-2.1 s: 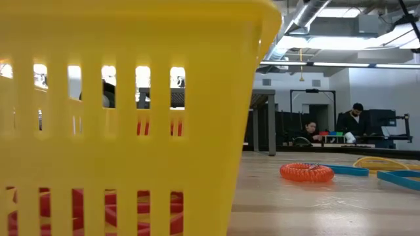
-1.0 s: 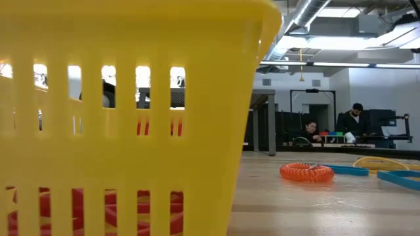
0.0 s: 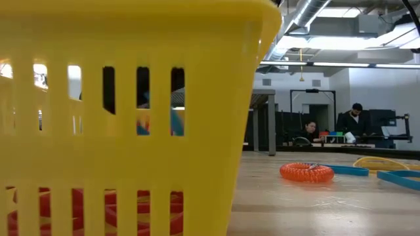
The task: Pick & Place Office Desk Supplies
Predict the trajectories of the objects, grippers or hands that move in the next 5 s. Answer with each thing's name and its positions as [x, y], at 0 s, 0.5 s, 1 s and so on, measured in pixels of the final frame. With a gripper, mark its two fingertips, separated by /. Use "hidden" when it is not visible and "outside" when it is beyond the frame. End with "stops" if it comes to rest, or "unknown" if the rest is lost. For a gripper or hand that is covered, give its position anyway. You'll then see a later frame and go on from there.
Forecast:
blue rubber band: [154, 136] [121, 155] [89, 173] [56, 191] [46, 194] stops
black robot gripper: [128, 117]/[138, 115] [110, 108]/[151, 106] [93, 100]/[164, 97] [75, 92]/[177, 88] [102, 79]/[184, 85] outside outside outside outside outside [279, 13]/[282, 16]

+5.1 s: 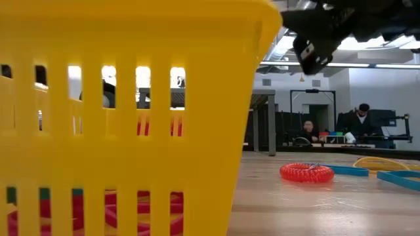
blue rubber band: hidden hidden hidden hidden [40, 122] [41, 80] hidden hidden hidden hidden hidden
black robot gripper: [279, 13]/[282, 16] [276, 5]/[282, 6] [274, 0]/[282, 0] [273, 0]/[281, 0] [272, 0]/[280, 0] outside [223, 7]/[233, 3] [214, 22]/[223, 16] [199, 47]/[207, 38] [183, 72]/[190, 60] [182, 75]/[188, 66]

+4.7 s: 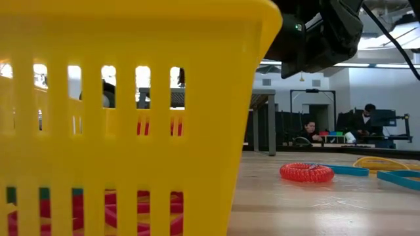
black robot gripper: [177, 82]/[184, 69] [184, 71]/[190, 63] [190, 60]/[196, 57] [190, 52]/[196, 50] [190, 47]/[196, 45] [189, 29]/[195, 26] [183, 14]/[189, 12] [177, 10]/[184, 8] outside outside [125, 46]/[133, 45]

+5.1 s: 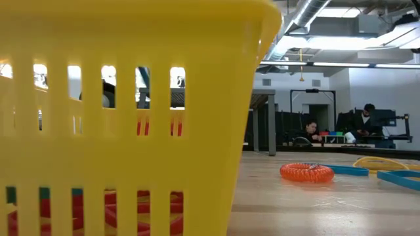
blue rubber band: [142, 79] [133, 125] [144, 121] hidden hidden hidden hidden hidden hidden hidden hidden
black robot gripper: [125, 46]/[133, 45] [110, 120]/[120, 116] [118, 139]/[131, 138] [126, 129]/[154, 133] [141, 93]/[164, 88] outside outside outside [287, 51]/[316, 70] [297, 90]/[313, 85] [330, 114]/[324, 94]

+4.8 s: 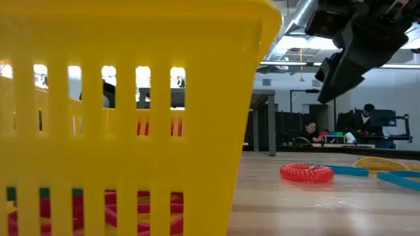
yellow rubber band: [381, 165] [381, 165] [381, 165] [385, 167] [385, 166] [384, 166] [384, 166] [383, 165] [373, 153] [363, 142] hidden
black robot gripper: [320, 102]/[316, 78] [347, 131]/[336, 118] [374, 159]/[356, 159] [377, 162]/[363, 161] [372, 160]/[358, 160] [369, 160]/[356, 160] [367, 163]/[357, 162] [365, 166]/[358, 164] [348, 139]/[343, 137] [332, 111]/[327, 109] outside

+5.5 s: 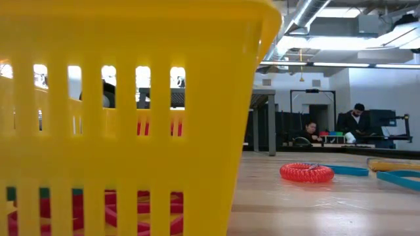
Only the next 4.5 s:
yellow plastic basket: [127, 115] [127, 115] [127, 115] [127, 115] [127, 115] [127, 115] [127, 115] [127, 115] [127, 115] [159, 116]
blue rubber band: [46, 194] [46, 194] [46, 194] [46, 194] [46, 194] [46, 194] [46, 194] [46, 194] [46, 194] [66, 173]
yellow rubber band: hidden hidden hidden hidden [157, 88] [150, 102] [148, 113] [143, 115] [138, 115] hidden
red rubber bands: [98, 214] [98, 214] [98, 214] [98, 214] [98, 214] [98, 214] [98, 214] [98, 214] [98, 214] [124, 205]
black robot gripper: outside outside outside outside [157, 20]/[164, 20] [155, 49]/[162, 49] [149, 98]/[158, 98] [142, 115]/[160, 117] [135, 125]/[164, 128] [132, 116]/[186, 131]

